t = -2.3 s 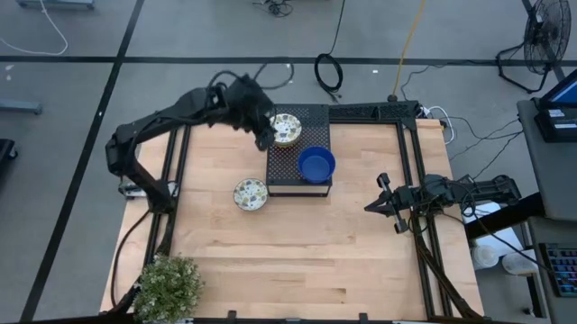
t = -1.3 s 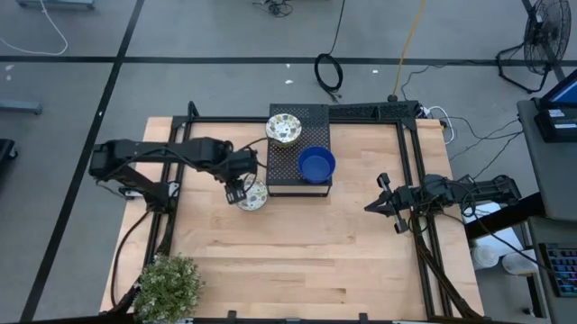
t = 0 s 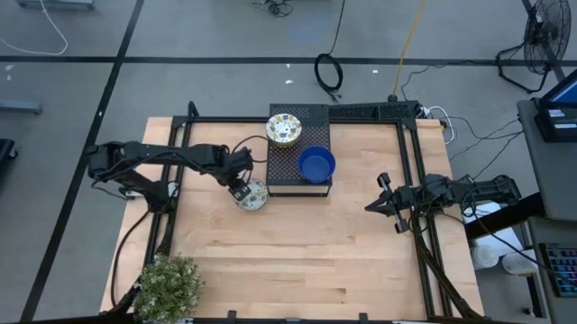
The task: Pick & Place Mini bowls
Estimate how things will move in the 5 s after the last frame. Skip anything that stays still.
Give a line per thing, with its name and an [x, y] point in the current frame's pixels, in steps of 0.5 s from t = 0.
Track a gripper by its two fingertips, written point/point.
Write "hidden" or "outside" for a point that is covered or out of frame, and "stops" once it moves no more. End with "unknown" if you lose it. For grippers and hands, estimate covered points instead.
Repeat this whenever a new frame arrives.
white patterned mini bowl: [251, 194] [251, 194] [251, 194] [251, 194] [251, 194] [251, 194] [251, 194] [247, 183] [248, 170] [269, 136] [280, 119]
robot's left gripper: [235, 179]/[241, 187] [236, 180]/[242, 188] [236, 181]/[243, 187] [236, 181]/[243, 187] [236, 181]/[243, 186] [240, 184]/[241, 185] [240, 184]/[240, 184] [232, 175]/[232, 175] [237, 158]/[237, 158] [254, 118]/[254, 118] [270, 107]/[270, 107]

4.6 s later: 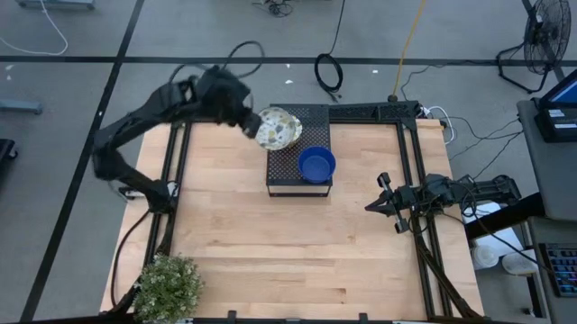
white patterned mini bowl: [274, 129] [281, 116] [284, 122] [285, 126] stops
robot's left gripper: [259, 115]/[259, 115] [268, 107]/[268, 107] [270, 115]/[270, 115] [270, 116]/[275, 119] [261, 92]/[269, 98] [270, 141]/[271, 156] [217, 165]/[219, 178] [208, 173]/[208, 186] [219, 179]/[219, 192] [224, 185]/[223, 198] [226, 184]/[226, 196]

